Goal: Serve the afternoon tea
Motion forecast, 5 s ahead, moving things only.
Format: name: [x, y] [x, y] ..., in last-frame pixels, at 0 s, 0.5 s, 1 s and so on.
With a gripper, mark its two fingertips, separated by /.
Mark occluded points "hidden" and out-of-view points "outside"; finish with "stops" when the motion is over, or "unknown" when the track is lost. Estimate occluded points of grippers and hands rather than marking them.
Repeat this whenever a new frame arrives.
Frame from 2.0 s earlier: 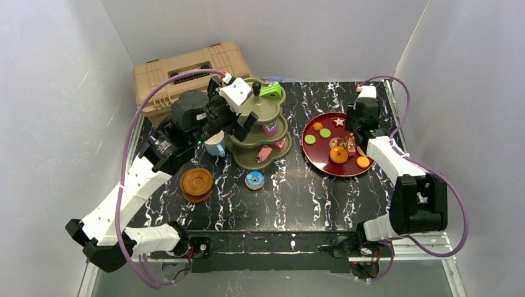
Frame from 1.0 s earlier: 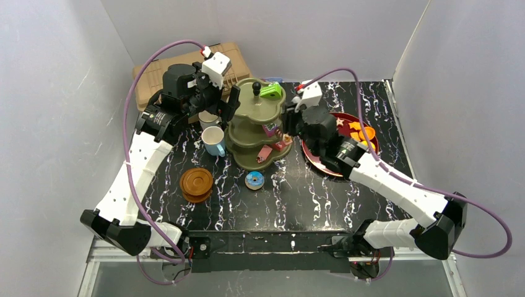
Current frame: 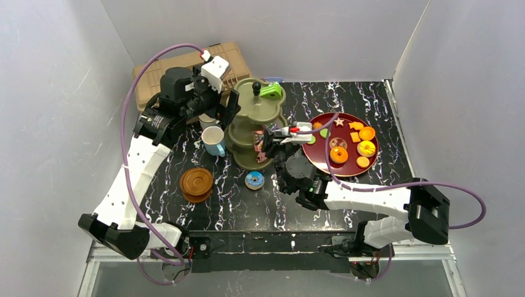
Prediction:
metal serving tongs: [281, 139] [289, 143] [295, 142] [291, 140] [286, 141] [281, 143] [291, 137] [302, 133] [308, 135] [313, 131] [308, 133]
pink layered cake slice: [259, 139] [262, 139] [261, 134] [255, 134] [251, 132] [247, 131] [246, 130] [246, 130] [246, 130] hidden hidden
robot's left gripper: [217, 91]/[240, 107] [225, 87]/[247, 103] [233, 87]/[253, 102] [232, 90]/[252, 106] [230, 89]/[251, 105] [229, 90]/[250, 106] [237, 108]/[252, 131] [289, 133]/[291, 162] [296, 125]/[300, 144] [297, 126]/[299, 131] [296, 133]/[299, 138]
robot's right gripper: [267, 127]/[276, 128] [280, 128]/[287, 132] [286, 125]/[292, 130] [278, 126]/[283, 131] [275, 124]/[284, 131] [285, 124]/[288, 126] [308, 125]/[312, 128] [311, 118]/[316, 122] [318, 119]/[322, 123] [317, 113]/[334, 128] [291, 120]/[314, 125]

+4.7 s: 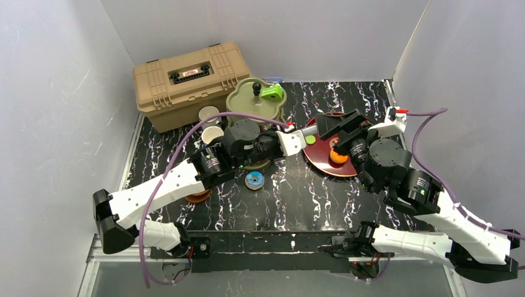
metal serving tongs: [316, 130] [301, 136] [294, 139] [293, 138] [293, 136] [290, 134] [289, 134] [289, 135] stops
robot's left gripper: [295, 132]/[296, 138] [296, 138]/[298, 144] [289, 127]/[298, 151] [286, 138]/[290, 148] [287, 138]/[289, 144] [282, 136]/[285, 142] [283, 130]/[288, 144] [280, 134]/[286, 153] [283, 138]/[284, 142] [280, 138]/[282, 143] [278, 138]/[280, 142]
robot's right gripper: [315, 115]/[334, 126] [291, 123]/[307, 126] [290, 125]/[296, 126] [294, 121]/[301, 122] [287, 121]/[302, 124] [282, 119]/[295, 122] [289, 118]/[293, 120] [292, 122]/[297, 123] [288, 122]/[293, 124] [284, 123]/[296, 127] [277, 127]/[290, 131]

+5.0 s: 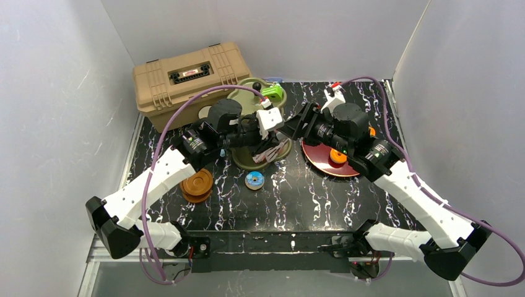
metal serving tongs: [285, 136] [284, 135] [290, 133] [296, 131] [313, 131] hidden hidden hidden hidden [382, 111] [383, 112]
robot's left gripper: [278, 137]/[280, 142] [275, 131]/[277, 136] [276, 132]/[278, 137] [277, 126]/[285, 152] [272, 124]/[283, 152] [254, 110]/[271, 135] [246, 106]/[265, 129] [234, 99]/[256, 117] [215, 100]/[239, 115] stops
robot's right gripper: [277, 127]/[290, 131] [278, 127]/[291, 130] [275, 127]/[286, 130] [286, 128]/[287, 128] [312, 127]/[314, 127] [349, 128]/[352, 128] [370, 120]/[373, 121] [368, 111]/[371, 112] [380, 106]/[386, 108] [388, 106]/[396, 110] [385, 106]/[393, 110]

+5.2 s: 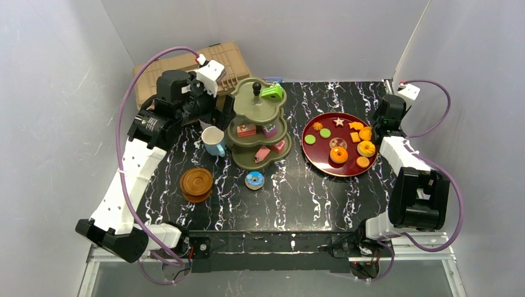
metal serving tongs: [383, 112] [381, 118] [381, 102] [381, 86] [345, 69] [301, 67] [287, 73] [287, 73] [288, 73] [292, 72] [298, 70]
orange egg tart: [367, 133] [367, 133] [360, 119] [354, 105] [314, 94] [272, 98] [262, 105] [262, 105] [263, 105] [267, 104] [269, 104]
robot's left gripper: [212, 99]/[235, 113] [212, 98]/[235, 113] [212, 98]/[236, 113] [211, 98]/[235, 112] [200, 90]/[225, 101] [190, 93]/[214, 101] [188, 94]/[213, 102] [187, 91]/[212, 100] stops
robot's right gripper: [385, 110]/[394, 115] [386, 112]/[394, 116] [385, 113]/[391, 117] [387, 97]/[393, 100] [335, 62]/[341, 64] [292, 69]/[298, 70] [284, 73]/[291, 74] [285, 72]/[292, 73] [284, 72]/[293, 73] [290, 68]/[297, 70] [290, 70]/[298, 71]

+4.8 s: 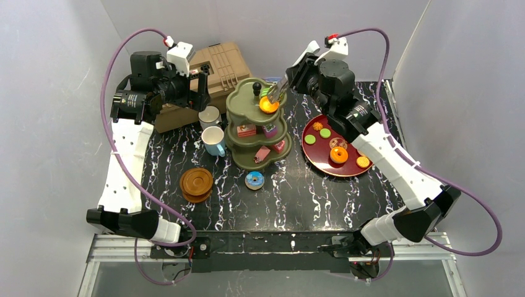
metal serving tongs: [294, 71] [303, 69] [344, 96] [357, 109] [360, 117] [360, 122] [372, 119] [376, 107] [371, 104] stops
robot's right gripper: [289, 69]/[298, 71] [299, 67]/[307, 69] [348, 91]/[354, 93] [362, 105]/[369, 108] [361, 111]/[372, 114] [359, 110]/[370, 113] [361, 111]/[364, 112] [364, 110]/[379, 116] [368, 103]/[384, 118] [373, 104]/[375, 123] [376, 102]/[374, 114]

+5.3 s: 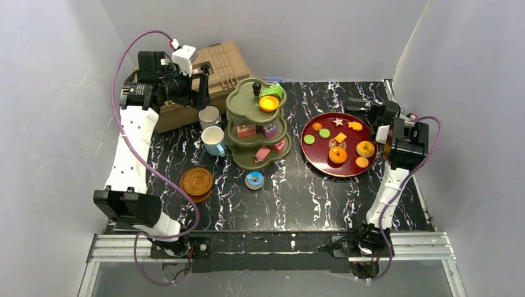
metal serving tongs: [371, 105] [368, 99] [338, 78] [331, 77] [319, 96] [310, 104] [297, 111] [291, 113] [290, 110] [276, 120] [272, 123]
green macaron: [309, 139] [304, 150] stops
orange swirl cookie: [317, 126] [309, 135] [309, 135] [309, 135] [309, 135] [309, 135] hidden hidden [309, 135] stops
robot's left gripper: [187, 93]/[211, 100] [188, 86]/[211, 95] [199, 86]/[220, 97] [251, 113]/[264, 135] [279, 114]/[291, 135] [293, 113]/[304, 133] [297, 124]/[300, 129] [288, 124]/[290, 129] [287, 116]/[289, 121] [288, 116]/[290, 122] [285, 115]/[289, 126]
robot's right gripper: [375, 103]/[375, 103] [358, 99]/[358, 99] [333, 75]/[333, 75] [321, 83]/[321, 83] [310, 108]/[310, 108] [298, 111]/[298, 111] [288, 114]/[288, 114] [288, 116]/[301, 112] [291, 112]/[309, 113] [282, 104]/[298, 105] [285, 106]/[294, 106]

